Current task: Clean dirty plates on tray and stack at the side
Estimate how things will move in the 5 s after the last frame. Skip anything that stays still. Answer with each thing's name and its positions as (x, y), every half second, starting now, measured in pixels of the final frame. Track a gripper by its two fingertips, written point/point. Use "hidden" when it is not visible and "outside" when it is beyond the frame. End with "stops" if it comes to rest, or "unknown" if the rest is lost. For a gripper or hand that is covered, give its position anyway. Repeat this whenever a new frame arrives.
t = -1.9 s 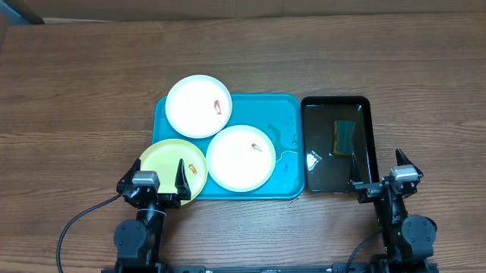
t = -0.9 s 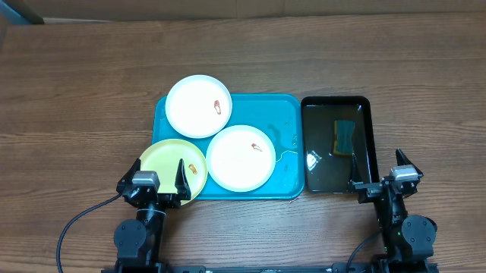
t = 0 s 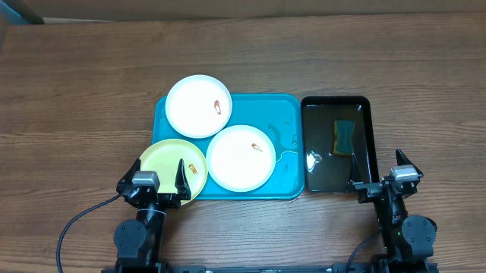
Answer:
white plate with thin smear: (241, 159) (241, 159) (241, 159) (241, 159) (241, 159) (241, 159) (241, 159) (241, 158) (247, 151) (251, 146) (250, 151)
robot's left gripper: (138, 162)/(178, 161) (145, 162)/(182, 161) (183, 170)/(209, 177) (169, 172)/(206, 168) (173, 148)/(204, 139) (200, 138)/(211, 138) (204, 147)/(212, 147) (206, 149)/(211, 149) (217, 139)/(224, 139) (217, 152)/(227, 152) (217, 151)/(219, 151)

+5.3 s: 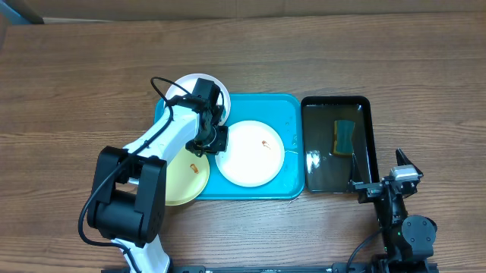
green and yellow sponge: (344, 137) (344, 137) (344, 137) (344, 137) (344, 137) (344, 137) (343, 141) (339, 156) (336, 146) stops
robot's right gripper: (354, 155)/(396, 150) (354, 155)/(396, 151) (354, 155)/(396, 151) (348, 157)/(386, 150) (370, 144)/(411, 150) (351, 121)/(367, 127) (338, 139)/(355, 144) (338, 155)/(339, 155) (327, 136)/(350, 142) (333, 133)/(340, 135) (330, 144)/(344, 147)

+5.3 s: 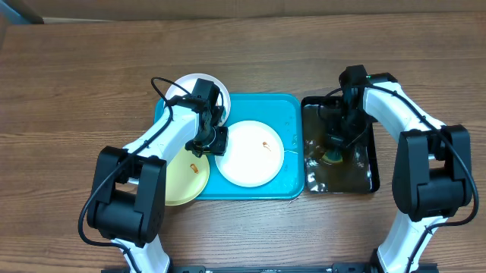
green and yellow sponge: (334, 150) (338, 144) (337, 145) (337, 143) (340, 142) (329, 140) hidden hidden hidden (270, 144) (273, 147)
robot's right gripper: (334, 148)/(335, 148) (343, 143)/(343, 143) (338, 140)/(338, 140) (337, 137)/(337, 137) (338, 137)/(338, 137) (337, 137)/(337, 137) (281, 135)/(281, 135) (268, 135)/(268, 135) (274, 138)/(274, 138) (274, 138)/(274, 138) (274, 142)/(275, 142)

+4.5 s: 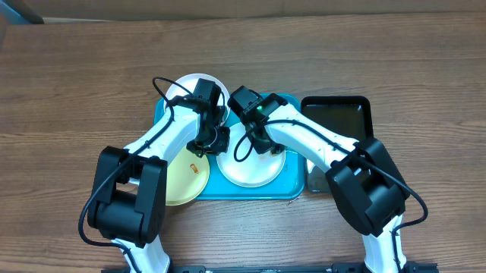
white plate with thin smear: (251, 154) (251, 154) (249, 157) (250, 156) (250, 156) (250, 156) (250, 156) (252, 157) (253, 152) (255, 125) (284, 107)
green and yellow sponge: (270, 144) (273, 147) (268, 155) (262, 158) (322, 130) (345, 152) stops
robot's left gripper: (218, 151)/(218, 151) (218, 151)/(218, 151) (217, 151)/(217, 151) (217, 151)/(217, 151) (216, 150)/(219, 151) (216, 150)/(219, 150) (215, 150)/(220, 151) (218, 152)/(223, 152) (217, 157)/(217, 157) (215, 118)/(215, 118) (255, 102)/(255, 102)
robot's right gripper: (274, 138)/(274, 138) (274, 142)/(275, 142) (262, 155)/(263, 154) (248, 152)/(248, 152) (322, 132)/(322, 132) (342, 150)/(345, 150) (335, 139)/(353, 142) (352, 115)/(384, 130) (369, 101)/(398, 119) (370, 93)/(399, 111) (370, 93)/(399, 111)

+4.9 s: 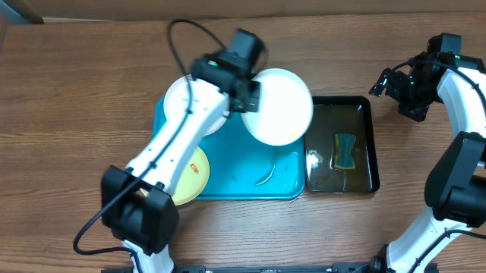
white plate with thin smear: (277, 107) (314, 106) (336, 102) (339, 90) (322, 118) (225, 118) (127, 117) (87, 117) (97, 124) (103, 128) (103, 128)
robot's left gripper: (243, 102)/(243, 102) (288, 105)/(288, 105) (315, 97)/(315, 97) (321, 85)/(321, 85) (294, 97)/(294, 97) (188, 92)/(188, 92) (71, 129)/(71, 129) (55, 141)/(55, 141) (68, 142)/(68, 141) (67, 145)/(78, 131) (112, 124)/(124, 114)

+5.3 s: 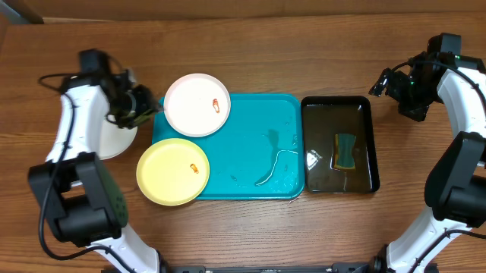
pinkish white plate with red smear: (197, 105) (197, 105) (197, 105) (197, 105) (197, 105) (197, 105) (205, 105) (225, 115) (247, 128) (254, 131) (254, 131)
robot's left gripper: (151, 118)/(165, 110) (168, 129)/(181, 124) (193, 150)/(201, 149) (176, 132)/(192, 130) (155, 112)/(171, 109) (158, 113)/(170, 110) (171, 114)/(174, 113) (204, 125)/(204, 125) (218, 132)/(226, 132) (219, 129)/(226, 129) (219, 130)/(220, 130)

